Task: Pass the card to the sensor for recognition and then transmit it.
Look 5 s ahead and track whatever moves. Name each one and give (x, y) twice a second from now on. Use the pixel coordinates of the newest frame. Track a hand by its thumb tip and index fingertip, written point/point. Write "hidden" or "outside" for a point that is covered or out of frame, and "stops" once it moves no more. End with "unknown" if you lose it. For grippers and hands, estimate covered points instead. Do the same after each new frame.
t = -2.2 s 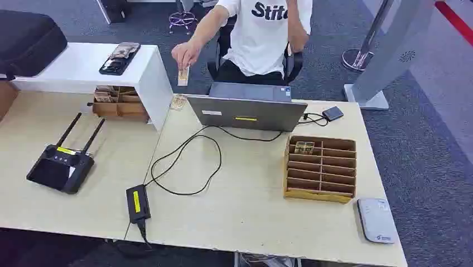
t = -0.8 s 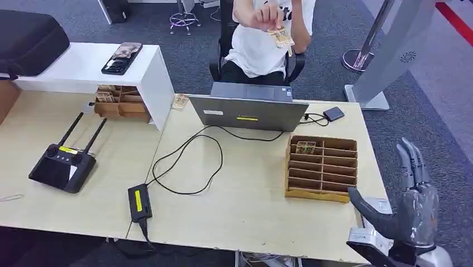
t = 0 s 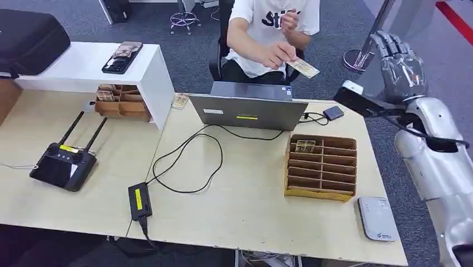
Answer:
yellow picture card: (303, 67) (330, 61) (341, 58) (352, 55) (354, 54) (358, 57) (367, 61) (388, 92) (427, 161) (442, 208) (420, 219)
five-fingered robot hand: (352, 91)/(372, 35) (358, 66)/(378, 18) (356, 63)/(372, 26) (354, 59)/(366, 34) (352, 59)/(357, 40) (355, 61)/(357, 45) (361, 63)/(364, 49) (382, 92)/(384, 80) (424, 160)/(427, 151) (440, 208)/(442, 199) (417, 219)/(418, 209)
human hand on the left: (289, 61)/(296, 59) (323, 58)/(330, 66) (334, 56)/(339, 64) (345, 54)/(348, 62) (342, 54)/(345, 64) (315, 61)/(316, 70) (274, 74)/(271, 79) (248, 81)/(244, 85) (244, 82)/(241, 86) (243, 82)/(240, 86) (233, 85)/(229, 89)
human hand on the right: (294, 10)/(286, 13) (271, 65)/(264, 74) (271, 66)/(264, 74) (271, 66)/(264, 75) (271, 67)/(264, 76) (270, 67)/(264, 76) (268, 66)/(264, 75) (267, 66)/(264, 76) (266, 69)/(264, 79) stops

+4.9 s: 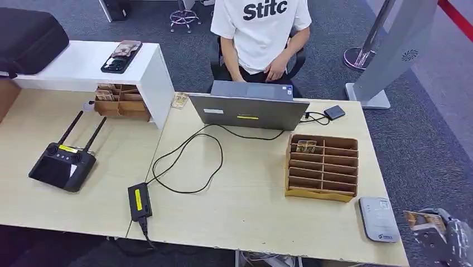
yellow picture card: (423, 221) (408, 215) (401, 213) (395, 213) (395, 212) (410, 202) (424, 192) (411, 156) (385, 101) (360, 45) (309, 50)
yellow picture card: (180, 100) (180, 100) (232, 64) (289, 105) hidden hidden hidden hidden hidden (339, 156) (339, 156)
five-fingered robot hand: (420, 221)/(421, 211) (406, 215)/(406, 204) (399, 212)/(398, 202) (394, 213)/(391, 204) (395, 213)/(391, 203) (407, 198)/(407, 191) (420, 187)/(422, 181) (407, 154)/(410, 145) (381, 100)/(385, 88) (354, 47)/(360, 31) (336, 42)/(344, 18)
human hand on the left: (245, 82)/(241, 86) (186, 95)/(180, 100) (235, 63)/(236, 63) (287, 104)/(293, 109) (304, 152)/(310, 160) (306, 154)/(316, 165) (332, 152)/(343, 161) (348, 126)/(356, 132) (345, 84)/(351, 90) (343, 42)/(346, 48) (303, 49)/(303, 55)
human hand on the right: (265, 70)/(265, 80) (267, 80)/(268, 86) (275, 81)/(276, 88) outside (298, 91)/(299, 99) (299, 92)/(301, 99) outside outside outside (294, 94)/(297, 100) (294, 93)/(297, 100)

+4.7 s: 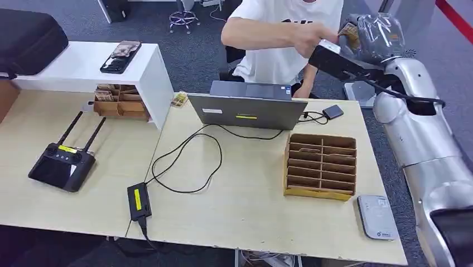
yellow picture card: (349, 35) (283, 60) (218, 86) (178, 101) stops
five-fingered robot hand: (343, 37)/(348, 21) (332, 45)/(341, 16) (321, 54)/(334, 12) (320, 76)/(344, 21) (331, 109)/(367, 46) (332, 129)/(367, 69) (330, 142)/(357, 91) (329, 153)/(352, 108) (328, 163)/(346, 125) (330, 170)/(342, 143) (342, 166)/(342, 157)
human hand on the left: (338, 35)/(341, 41) (279, 58)/(278, 64) (220, 82)/(216, 87) (190, 94)/(184, 98) (200, 87)/(194, 90) (208, 90)/(202, 94) stops
human hand on the right: (294, 94)/(297, 100) (294, 93)/(296, 100) (293, 93)/(295, 100) (292, 93)/(295, 100) (299, 81)/(298, 87) (345, 111)/(350, 131) (332, 133)/(344, 141) (313, 113)/(321, 121) (295, 94)/(299, 101) (280, 78)/(280, 85) (278, 78)/(279, 84)

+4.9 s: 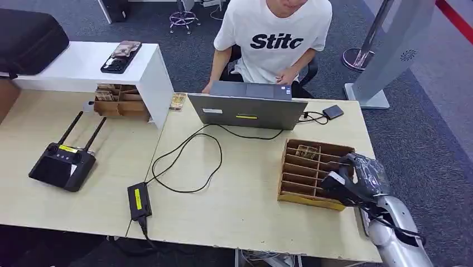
yellow picture card: (338, 164) (338, 164) (340, 159) (345, 137) (348, 93) (343, 66) (336, 53) (313, 59) (290, 64) (273, 74) (273, 80)
five-fingered robot hand: (341, 167)/(342, 157) (342, 164)/(343, 157) (344, 157)/(345, 149) (352, 135)/(353, 126) (362, 90)/(362, 78) (355, 66)/(356, 52) (340, 56)/(345, 43) (334, 59)/(346, 35) (328, 61)/(348, 27) (334, 54)/(360, 7) (382, 98)/(430, 44)
human hand on the left: (209, 91)/(205, 95) (209, 91)/(205, 95) (208, 91)/(203, 95) (208, 91)/(202, 94) (208, 91)/(202, 94) (208, 91)/(202, 94) (208, 90)/(202, 94) (207, 86)/(202, 90) (207, 82)/(202, 86) (197, 85)/(186, 89) (187, 95)/(179, 98)
human hand on the right: (278, 77)/(279, 84) (280, 78)/(280, 85) (299, 72)/(298, 77) (313, 96)/(324, 110) (323, 104)/(338, 109) (328, 82)/(338, 86) (328, 55)/(333, 67) (309, 58)/(308, 68) (289, 60)/(283, 70) (271, 71)/(268, 80) (270, 78)/(271, 85)

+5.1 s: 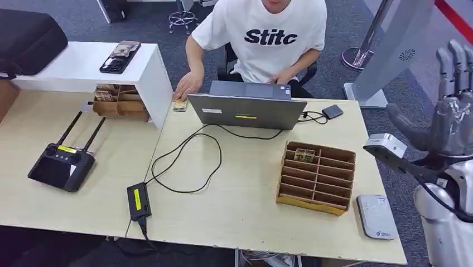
yellow picture card: (180, 103) (180, 101) (204, 80) (228, 60) (277, 62) (321, 91) (333, 125) (336, 153) stops
yellow picture card: (273, 80) (276, 82) (276, 75) (276, 68) (284, 64) (347, 93) (355, 114) (349, 127) (350, 125) (347, 123) (353, 117)
five-fingered robot hand: (389, 105)/(441, 50) (421, 128)/(472, 92) outside outside outside outside outside outside outside outside outside
human hand on the left: (186, 97)/(178, 100) (186, 96)/(180, 100) (205, 76)/(205, 82) (225, 57)/(231, 64) (270, 63)/(271, 68) (314, 86)/(318, 91) (330, 121)/(335, 126) (330, 150)/(336, 156) (309, 147)/(316, 151) (304, 147)/(312, 151) (342, 124)/(345, 129)
human hand on the right: (271, 79)/(272, 86) (275, 80)/(276, 87) (277, 72)/(273, 78) (279, 64)/(269, 69) (281, 64)/(276, 72) (334, 88)/(332, 105) (346, 112)/(348, 131) (343, 130)/(350, 148) (344, 132)/(345, 145) (341, 123)/(334, 136) (347, 117)/(339, 130)

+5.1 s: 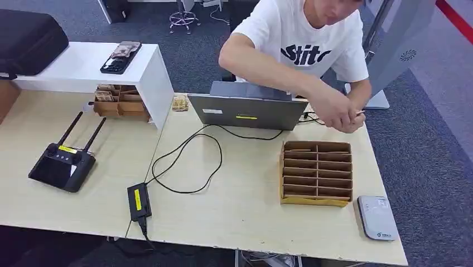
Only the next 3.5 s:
yellow picture card: (355, 115) (333, 146) (310, 177) (297, 195) stops
human hand on the left: (352, 118)/(354, 123) (355, 121)/(357, 126) (357, 124)/(359, 129) (349, 152)/(353, 158) (334, 193)/(341, 199) (337, 196)/(345, 201) (337, 190)/(348, 199) (283, 91)/(289, 101)
human hand on the right: (349, 116)/(341, 128) (352, 118)/(343, 130) (355, 119)/(346, 132) (352, 126)/(349, 137) (351, 133)/(343, 138) (353, 130)/(341, 138) (353, 133)/(343, 142) (352, 83)/(350, 97)

